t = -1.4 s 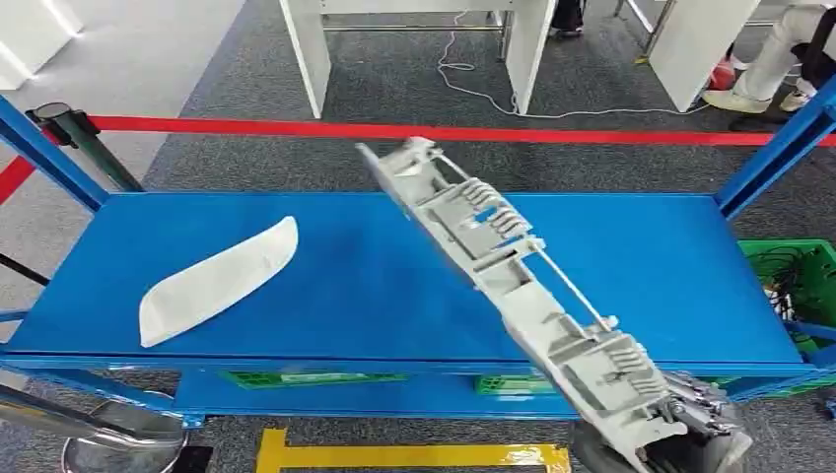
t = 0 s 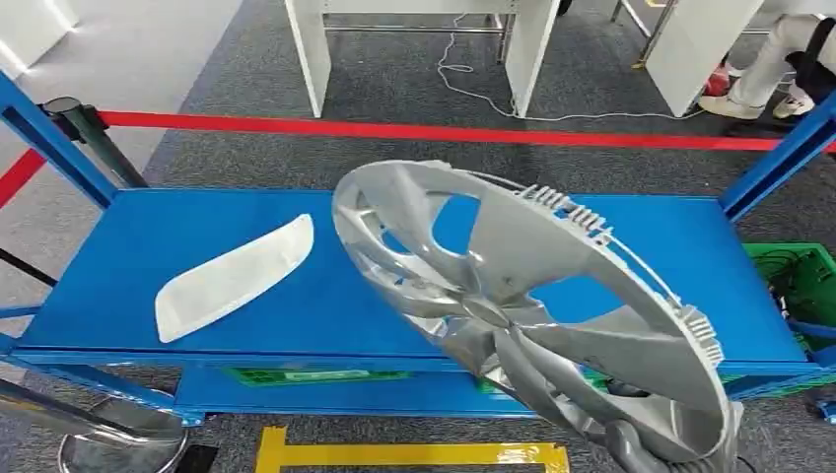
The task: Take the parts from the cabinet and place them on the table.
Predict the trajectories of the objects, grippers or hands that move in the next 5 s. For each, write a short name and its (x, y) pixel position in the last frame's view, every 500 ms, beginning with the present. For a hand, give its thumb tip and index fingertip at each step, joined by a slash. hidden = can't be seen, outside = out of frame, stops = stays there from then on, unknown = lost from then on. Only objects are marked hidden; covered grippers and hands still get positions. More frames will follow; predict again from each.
silver hubcap: (530, 318) (524, 314) (519, 310) (517, 305) (516, 302) (515, 300) (506, 303) (516, 301) (494, 303) (489, 304) (483, 305)
right robot hand: (614, 426)/(619, 385) (603, 418)/(611, 381) (593, 409)/(604, 377) (588, 401)/(600, 368) (584, 396)/(596, 362) (580, 394)/(595, 360) (571, 395)/(592, 363) (563, 384)/(596, 355) (546, 384)/(583, 354) (543, 386)/(581, 354) (537, 387)/(576, 353)

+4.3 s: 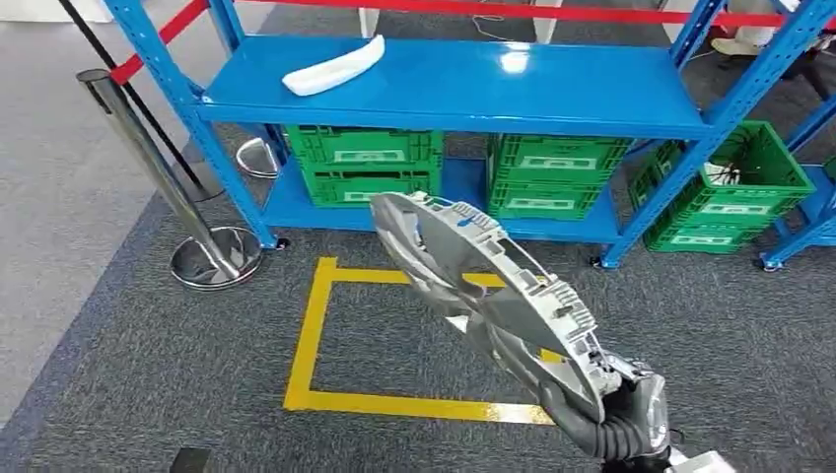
silver hubcap: (490, 304) (487, 303) (477, 308) (462, 307) (447, 306) (430, 310) (421, 320) (403, 322) (376, 314) (368, 309) (362, 312)
right robot hand: (545, 387)/(583, 355) (539, 384)/(579, 351) (533, 391)/(572, 355) (519, 390)/(558, 353) (505, 389)/(543, 350) (490, 391)/(526, 350) (485, 401)/(518, 356) (470, 405)/(501, 359) (453, 397)/(486, 349) (449, 389)/(483, 344) (447, 389)/(481, 344)

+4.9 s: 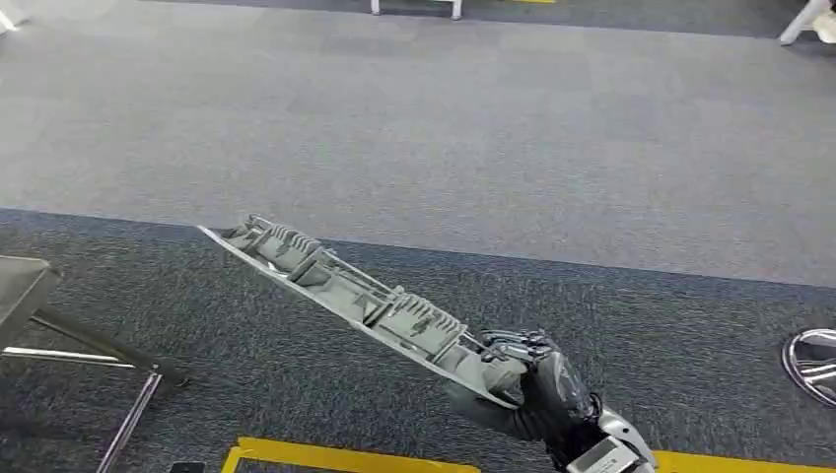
silver hubcap: (362, 312) (363, 311) (349, 315) (312, 329) (281, 339) (263, 341) (257, 327) (269, 309) (277, 306) (284, 305) (303, 296)
right robot hand: (447, 389)/(481, 344) (448, 389)/(482, 344) (442, 393)/(472, 345) (428, 403)/(448, 348) (424, 407)/(426, 351) (415, 403)/(406, 347) (417, 394)/(405, 337) (430, 385)/(421, 325) (430, 386)/(430, 321) (426, 387)/(435, 318) (421, 373)/(438, 314)

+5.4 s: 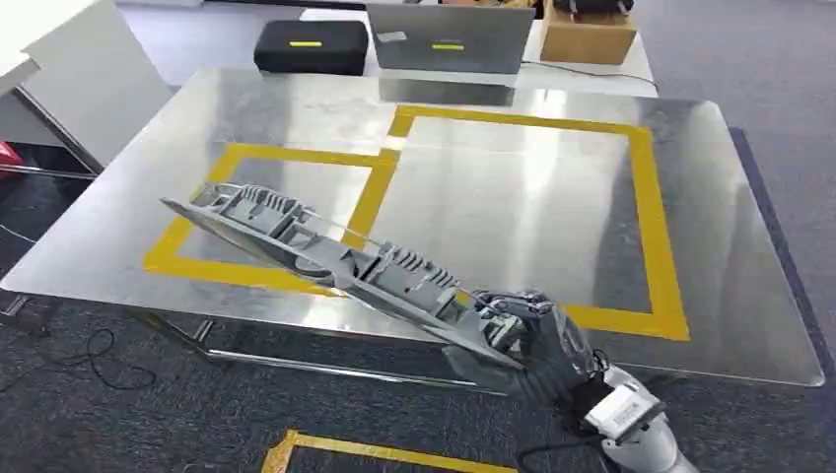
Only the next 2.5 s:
silver hubcap: (344, 278) (366, 263) (379, 265) (384, 253) (389, 241) (395, 229)
right robot hand: (445, 353)/(472, 306) (460, 344)/(491, 298) (472, 348)/(500, 301) (451, 322)/(466, 283) (431, 297)/(431, 266) (410, 272)/(397, 248)

